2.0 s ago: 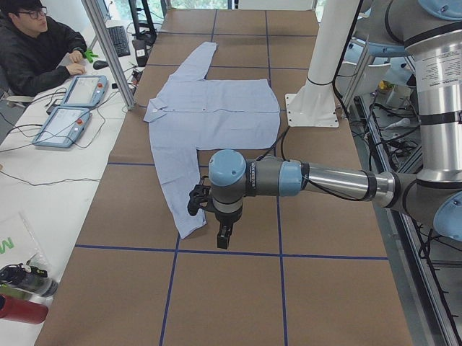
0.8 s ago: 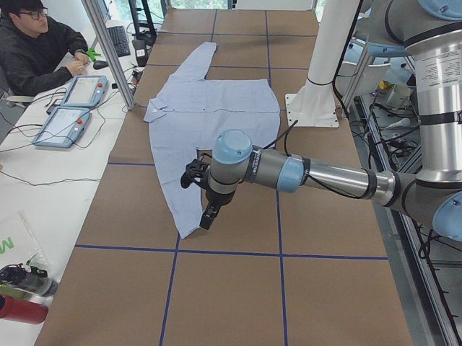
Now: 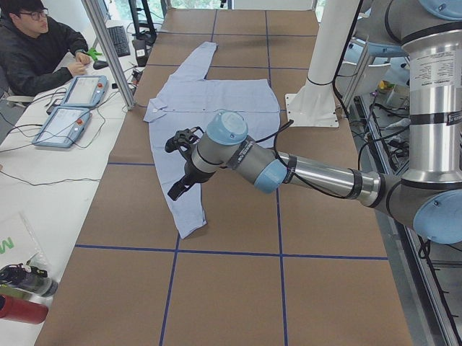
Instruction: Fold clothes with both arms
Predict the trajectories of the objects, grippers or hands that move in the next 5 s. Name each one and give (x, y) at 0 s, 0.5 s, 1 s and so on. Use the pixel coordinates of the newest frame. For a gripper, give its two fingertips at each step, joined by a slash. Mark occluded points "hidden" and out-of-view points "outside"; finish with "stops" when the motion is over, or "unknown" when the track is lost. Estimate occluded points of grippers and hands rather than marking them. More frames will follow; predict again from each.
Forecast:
robot's right gripper: (221, 9)/(220, 2) (217, 27)/(218, 22) (215, 40)/(217, 35) (213, 44)/(215, 40) (214, 46)/(215, 42) (214, 46)/(215, 43) (214, 46)/(215, 43) (215, 45)/(215, 45) (212, 44)/(212, 44) (198, 48)/(198, 48) (185, 68)/(185, 68)

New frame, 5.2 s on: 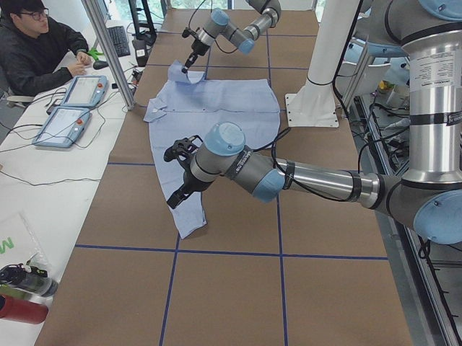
robot's left gripper: (173, 206)/(193, 189) (173, 207)/(193, 190) (173, 208)/(193, 192) (173, 209)/(193, 193) (169, 203)/(189, 187) (174, 197)/(192, 181) (179, 212)/(191, 194) (185, 225)/(193, 205) (195, 227)/(199, 209) (198, 227)/(202, 210) (200, 225)/(201, 218)
robot's right gripper: (183, 74)/(183, 74) (185, 97)/(185, 97) (195, 112)/(195, 112) (195, 115)/(197, 109) (181, 91)/(186, 80) (183, 52)/(184, 44) (196, 24)/(195, 18) (203, 19)/(202, 13) stops

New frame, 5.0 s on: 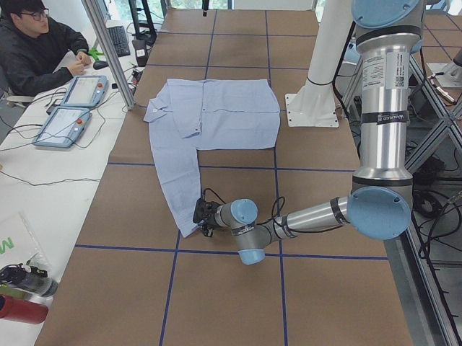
light blue long-sleeved shirt: (204, 130) (204, 130) (204, 130) (204, 129) (204, 129) (204, 127) (205, 122) (209, 118) (212, 115) stops
robot's left gripper: (200, 225)/(202, 218) (201, 230)/(203, 218) (201, 230)/(203, 218) (201, 226)/(202, 222) (205, 213)/(205, 213) (196, 187)/(196, 187) (189, 139)/(189, 139) (198, 100)/(198, 100) (207, 87)/(207, 87) (214, 88)/(214, 88) (220, 85)/(221, 79)

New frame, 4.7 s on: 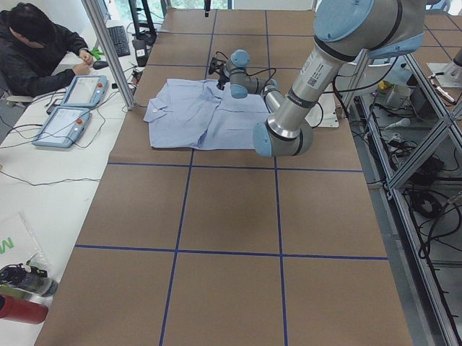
robot's left gripper: (218, 86)/(219, 84) (219, 89)/(222, 78) (225, 91)/(229, 78) (232, 90)/(237, 76) (240, 119)/(245, 104) (254, 139)/(257, 123) (263, 148)/(263, 133) (266, 148)/(266, 141) (267, 149)/(267, 142) (269, 148)/(269, 144) (270, 147)/(270, 146)
robot's right gripper: (207, 18)/(206, 12) (206, 19)/(206, 12) (211, 29)/(212, 23) (228, 47)/(230, 41) (243, 59)/(246, 53) stops

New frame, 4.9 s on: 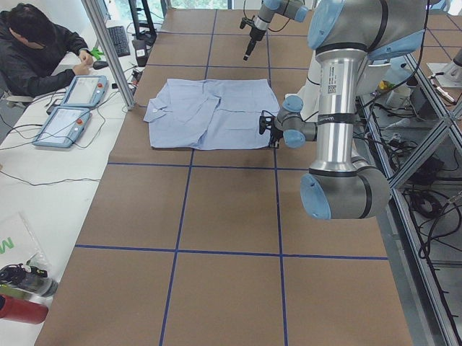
light blue long-sleeved shirt: (212, 115) (212, 115) (212, 115) (212, 115) (212, 115) (212, 115) (212, 115) (212, 114) (212, 114) (212, 114) (219, 108)
robot's left gripper: (270, 147)/(270, 146) (270, 145)/(270, 145) (270, 143)/(270, 143) (270, 140)/(270, 139) (268, 139)/(268, 139) (268, 139)/(268, 139) (268, 138)/(268, 138) (267, 138)/(267, 138) (267, 138)/(267, 138) (267, 138)/(267, 137) (273, 123)/(273, 122)
robot's right gripper: (245, 61)/(247, 55) (246, 61)/(249, 55) (252, 66)/(254, 59) (257, 73)/(258, 67) (258, 77)/(260, 73) (259, 81)/(261, 77) (261, 83)/(263, 79) (262, 83)/(264, 79) (263, 82)/(264, 81) (264, 81)/(264, 81) (260, 63)/(260, 63)

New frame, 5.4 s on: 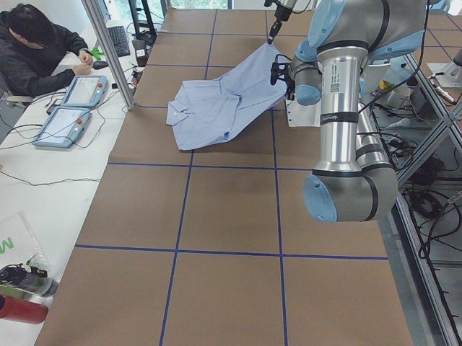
light blue long-sleeved shirt: (228, 102) (226, 106) (225, 110) (223, 114) (222, 115) (221, 116) stops
robot's left gripper: (286, 96)/(286, 96) (281, 90)/(281, 89) (254, 102)/(254, 101) (225, 118)/(225, 118) (217, 126)/(217, 126) (212, 139)/(212, 139) (209, 140)/(209, 140) (202, 138)/(202, 138) (199, 141)/(201, 137) (201, 142)/(209, 128) (227, 150)/(232, 135)
robot's right gripper: (268, 45)/(268, 45) (265, 37)/(265, 36) (245, 41)/(245, 41) (221, 58)/(221, 58) (208, 67)/(208, 67) (202, 77)/(202, 77) (200, 76)/(200, 75) (197, 74)/(197, 73) (198, 76)/(199, 73) (198, 72)/(201, 65) (198, 71)/(202, 63)

